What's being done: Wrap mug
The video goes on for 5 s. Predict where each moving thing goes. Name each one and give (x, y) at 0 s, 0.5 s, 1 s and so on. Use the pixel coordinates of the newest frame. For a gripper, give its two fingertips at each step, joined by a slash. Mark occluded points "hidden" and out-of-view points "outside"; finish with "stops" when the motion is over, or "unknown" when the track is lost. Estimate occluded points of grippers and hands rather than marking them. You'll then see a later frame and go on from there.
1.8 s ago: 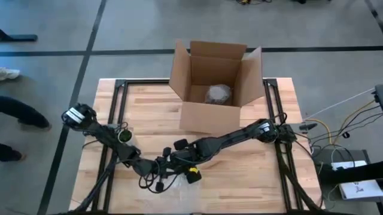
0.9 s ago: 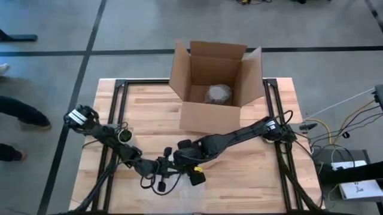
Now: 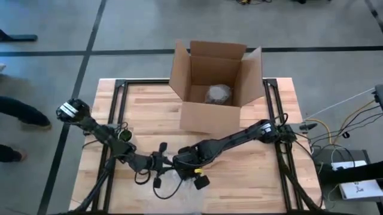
left gripper: (177, 164)/(176, 168) (181, 168)/(180, 174) (184, 171)/(183, 176) (184, 171)/(184, 175) (185, 170)/(184, 173) (185, 168)/(185, 171) (186, 166)/(186, 169) stops

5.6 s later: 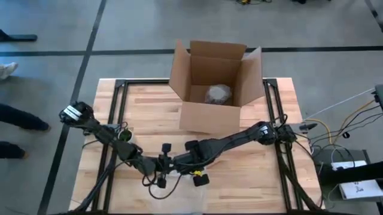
white mug: (178, 165) (178, 165) (178, 165) (178, 165) (178, 165) (180, 165) (182, 165) (183, 166) (184, 166) stops
clear bubble wrap: (178, 188) (178, 188) (180, 188) (183, 188) (184, 188) (187, 188) (188, 188) stops
right gripper: (174, 166)/(175, 170) (173, 167)/(174, 170) (174, 167)/(176, 170) (175, 167)/(177, 169) (176, 166)/(177, 169) (177, 167)/(179, 170) (179, 166)/(180, 169) stops

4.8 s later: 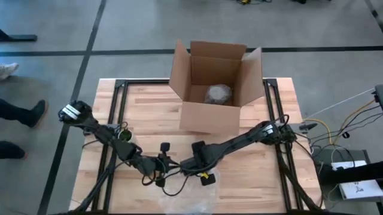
white mug: (186, 167) (187, 165) (181, 161) (175, 157) (174, 155) (174, 155) (174, 155) (174, 155) (174, 155) stops
clear bubble wrap: (190, 188) (191, 188) (186, 185) (182, 183) stops
left gripper: (181, 164)/(181, 166) (181, 164)/(181, 166) (171, 157)/(171, 159) (162, 151)/(162, 153) (160, 148)/(160, 151) (163, 149)/(163, 151) (164, 149)/(164, 152) (167, 151)/(168, 153) (171, 151)/(172, 155) (171, 149)/(173, 157) (168, 149)/(170, 159)
right gripper: (181, 167)/(183, 170) (181, 165)/(183, 168) (176, 161)/(177, 164) (171, 157)/(172, 160) (169, 155)/(170, 158) (169, 155)/(171, 158) (170, 155)/(171, 158) (170, 155)/(171, 158) (170, 154)/(171, 157) (169, 154)/(171, 158) (173, 160)/(176, 165)

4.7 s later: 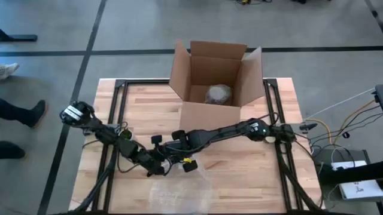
clear bubble wrap: (181, 183) (181, 183) (181, 181) (181, 180) (182, 180) (183, 179) (185, 178) (184, 174) (183, 171) (182, 170) (183, 167)
left gripper: (171, 149)/(174, 158) (166, 153)/(168, 163) (164, 171)/(165, 181) (163, 190)/(161, 199) (169, 199)/(166, 207) (173, 192)/(173, 194) (177, 188)/(176, 190) (176, 182)/(175, 184) (169, 185)/(167, 187) (161, 185)/(160, 187) (162, 177)/(162, 181)
right gripper: (169, 155)/(171, 158) (175, 163)/(179, 170) (180, 174)/(182, 183) (185, 185)/(186, 196) (184, 189)/(185, 199) (182, 195)/(182, 202) (181, 195)/(182, 199) (182, 189)/(182, 193) (183, 184)/(183, 187) (186, 179)/(187, 182) (187, 173)/(189, 176)

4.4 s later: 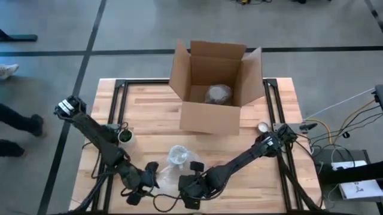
clear bubble wrap: (181, 170) (182, 167) (183, 164) (184, 161) (185, 159) (184, 159) (184, 159) (184, 159) (184, 159) (186, 159) (190, 161)
left gripper: (160, 186)/(159, 188) (162, 179)/(162, 182) (163, 172)/(164, 177) (164, 164)/(167, 171) (168, 161)/(170, 164) (172, 158)/(173, 161) stops
right gripper: (186, 180)/(186, 183) (187, 174)/(188, 177) (189, 169)/(190, 171) (190, 163)/(192, 165) (188, 161)/(190, 163) (184, 165)/(186, 167) (180, 166)/(182, 168) (181, 163)/(183, 165) (185, 168)/(187, 172) (177, 161)/(179, 167) (176, 159)/(178, 165)

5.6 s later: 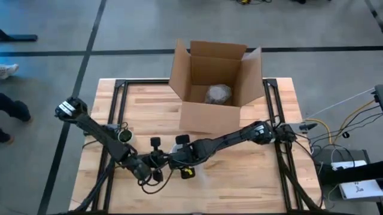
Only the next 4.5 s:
white mug: (181, 155) (183, 156) (184, 156) (184, 156) (184, 156) (185, 157) (187, 158) (188, 159) (187, 161) (186, 162)
clear bubble wrap: (189, 162) (191, 165) (194, 165) (196, 165) (195, 165) (197, 166) (200, 167) (202, 167) (201, 172) (200, 177)
left gripper: (172, 154)/(174, 161) (179, 154)/(181, 161) (181, 153)/(182, 159) (181, 153)/(183, 158) (181, 152)/(182, 158) (182, 156)/(183, 161) (183, 159)/(183, 164) stops
right gripper: (175, 159)/(177, 165) (176, 160)/(178, 165) (178, 158)/(180, 162) (180, 155)/(181, 159) (178, 155)/(180, 159) (179, 158)/(181, 162) (181, 161)/(183, 165) (183, 164)/(185, 168) (181, 165)/(183, 168) (180, 165)/(182, 169)

